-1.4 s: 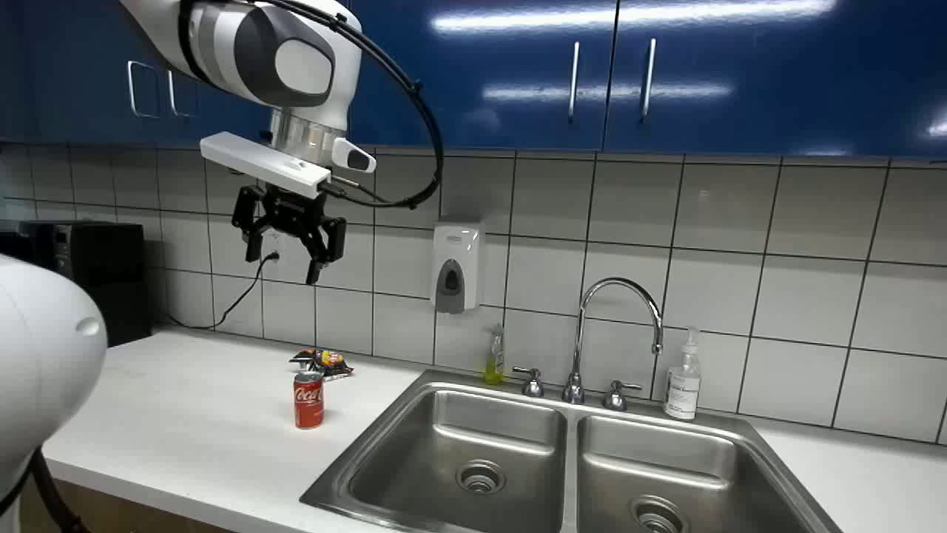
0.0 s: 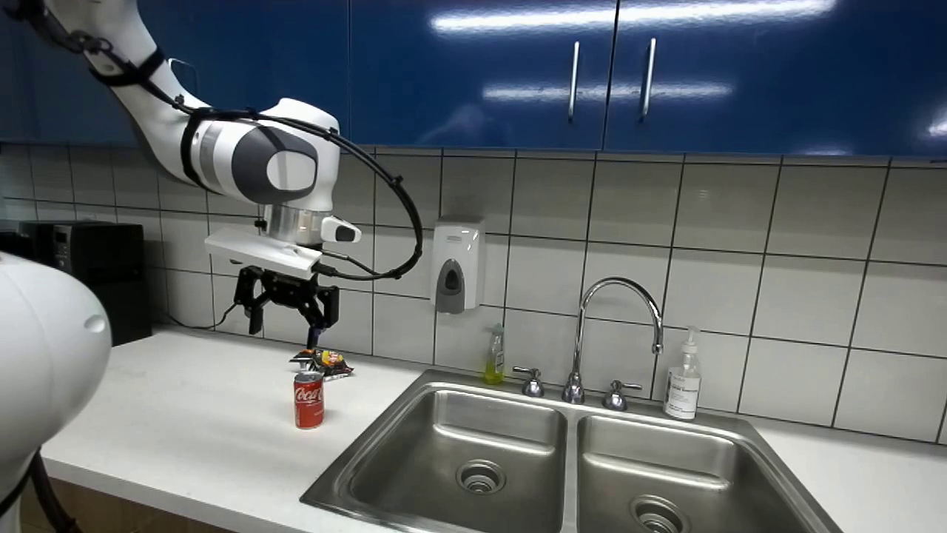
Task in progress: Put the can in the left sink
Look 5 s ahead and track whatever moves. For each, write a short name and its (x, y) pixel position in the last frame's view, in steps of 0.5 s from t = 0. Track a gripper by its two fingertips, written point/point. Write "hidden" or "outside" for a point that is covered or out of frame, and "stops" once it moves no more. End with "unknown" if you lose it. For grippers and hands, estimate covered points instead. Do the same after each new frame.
red Coca-Cola can: (308, 400) (308, 400) (308, 400) (308, 400) (308, 400) (308, 400) (308, 400) (308, 400) (308, 400) (311, 398) (315, 376)
gripper: (312, 345)/(258, 333) (297, 363)/(244, 355) (301, 370)/(252, 364) (312, 378)/(266, 372) (321, 382)/(276, 378) (324, 383)/(280, 381) (327, 385)/(283, 384) (329, 388)/(286, 388) (328, 391)/(295, 391) (327, 392)/(299, 392) (332, 372)/(304, 371)

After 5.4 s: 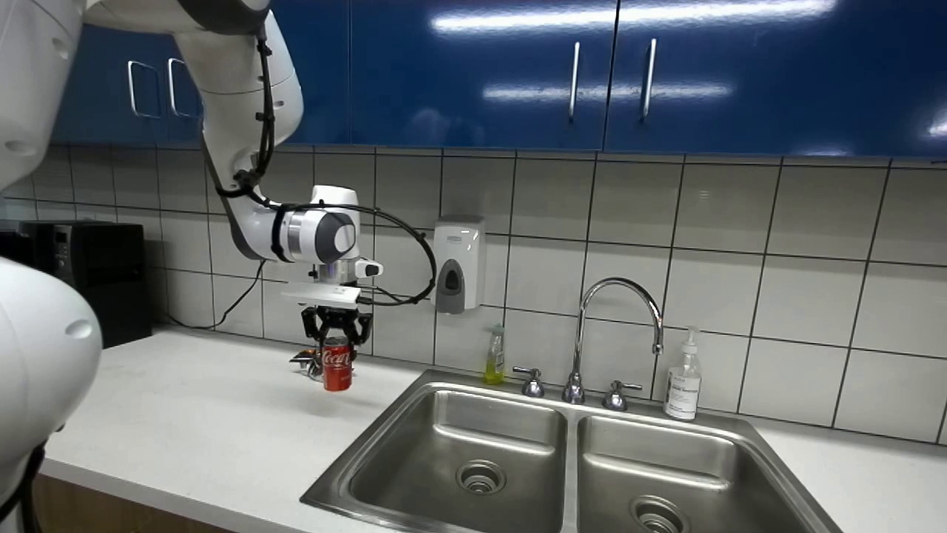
red Coca-Cola can: (337, 364) (375, 374) (414, 385) (446, 394) (474, 408) (476, 447) (472, 463) (468, 480) (465, 494) (463, 500) (464, 502)
gripper: (351, 358)/(325, 356) (390, 368)/(364, 365) (429, 378)/(404, 373) (464, 387)/(439, 379) (492, 405)/(467, 394) (493, 445)/(469, 432) (488, 469)/(463, 454) (484, 478)/(460, 463) (480, 492)/(457, 478) (478, 501)/(454, 486) (479, 504)/(455, 490)

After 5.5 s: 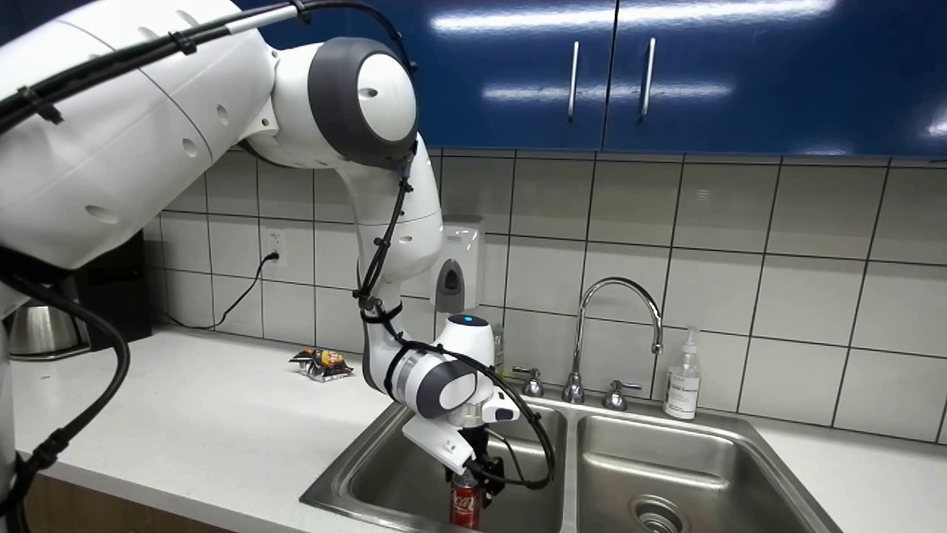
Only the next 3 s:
gripper: (486, 504)/(451, 483) (490, 493)/(454, 472) (497, 459)/(461, 442) (492, 428)/(456, 412) (468, 417)/(429, 402) (438, 406)/(393, 392) (415, 407)/(366, 390)

